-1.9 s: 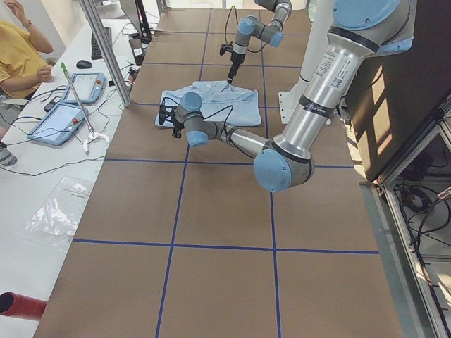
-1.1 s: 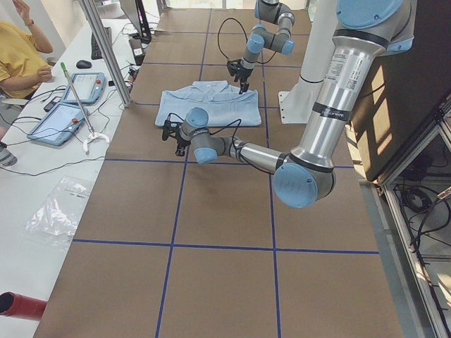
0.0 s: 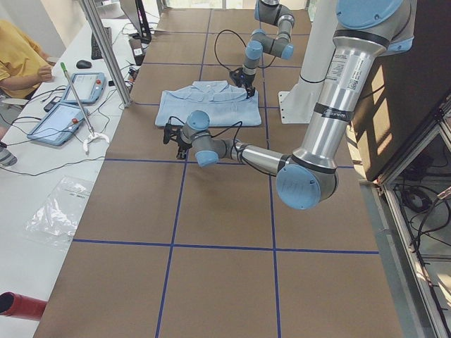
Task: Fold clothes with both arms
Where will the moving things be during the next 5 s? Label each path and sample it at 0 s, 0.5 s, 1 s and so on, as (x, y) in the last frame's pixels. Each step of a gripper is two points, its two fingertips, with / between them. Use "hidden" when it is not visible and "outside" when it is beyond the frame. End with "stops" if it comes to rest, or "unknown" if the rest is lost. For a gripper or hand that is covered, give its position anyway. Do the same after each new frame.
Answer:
robot's right gripper: (247, 98)/(240, 88) (248, 98)/(240, 87) (246, 88)/(239, 78) (249, 79)/(241, 69) (242, 82)/(235, 72) (233, 91)/(227, 80) (224, 91)/(218, 80) (218, 80)/(212, 70) (222, 75)/(218, 65) (238, 86)/(242, 77) (247, 93)/(257, 89)

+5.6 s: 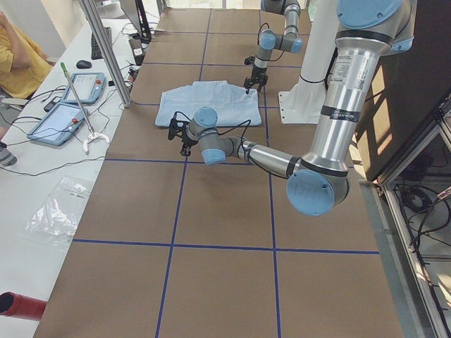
light blue shirt: (209, 106) (209, 106) (209, 106) (209, 106) (209, 106) (209, 106) (209, 106) (209, 106) (207, 105) (202, 105) (196, 104)
robot's left gripper: (182, 153)/(184, 142) (182, 153)/(184, 142) (182, 153)/(184, 142) (186, 148)/(186, 137) (217, 125)/(213, 114) (248, 123)/(242, 115) (259, 125)/(254, 117) (260, 125)/(255, 118) (258, 121)/(258, 120) (245, 110)/(245, 110) (213, 100)/(213, 100)
robot's right gripper: (247, 94)/(258, 92) (248, 95)/(258, 93) (252, 95)/(253, 95) (252, 93)/(252, 93) (252, 92)/(252, 92) (252, 92)/(252, 92) (252, 92)/(253, 92) (252, 92)/(253, 92) (252, 91)/(252, 91) (244, 84)/(244, 83) (225, 75)/(225, 75)

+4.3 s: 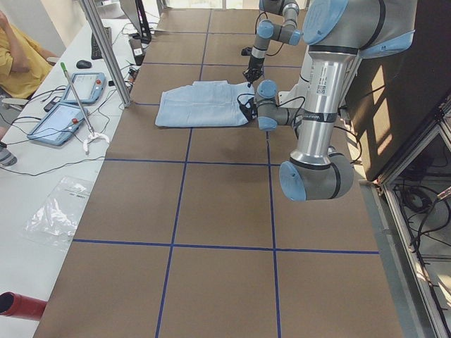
light blue shirt: (205, 105) (199, 105) (193, 104) (189, 104) stops
robot's left gripper: (255, 115)/(255, 115) (226, 103)/(226, 103) (201, 101)/(201, 101) (183, 107)/(183, 106) (170, 110)/(170, 110) (165, 113)/(165, 113) (162, 115)/(162, 115) (160, 120)/(160, 118) (158, 124)/(156, 114) (163, 131)/(163, 121) (156, 152)/(160, 141)
robot's right gripper: (249, 88)/(249, 88) (234, 78)/(234, 78) (212, 76)/(212, 76) (192, 82)/(192, 82) (179, 84)/(179, 83) (177, 86)/(177, 86) (174, 87)/(175, 87) (171, 90)/(173, 89) (162, 86)/(174, 82) (173, 80)/(183, 75) (190, 61)/(196, 54)

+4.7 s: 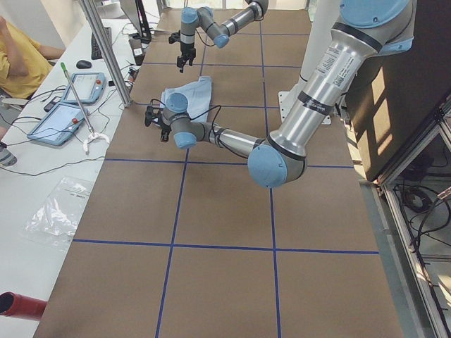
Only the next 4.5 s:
robot's left gripper: (163, 138)/(164, 128) (151, 167)/(157, 156) (139, 203)/(151, 188) (142, 229)/(157, 209) (153, 231)/(168, 210) (157, 228)/(169, 206) (158, 229)/(169, 206) (158, 228)/(169, 205) (155, 223)/(167, 201) (156, 224)/(167, 202)
robot's right gripper: (181, 73)/(190, 67) (197, 50)/(201, 43) (212, 27)/(213, 19) (222, 19)/(222, 13) (224, 18)/(224, 12) stops

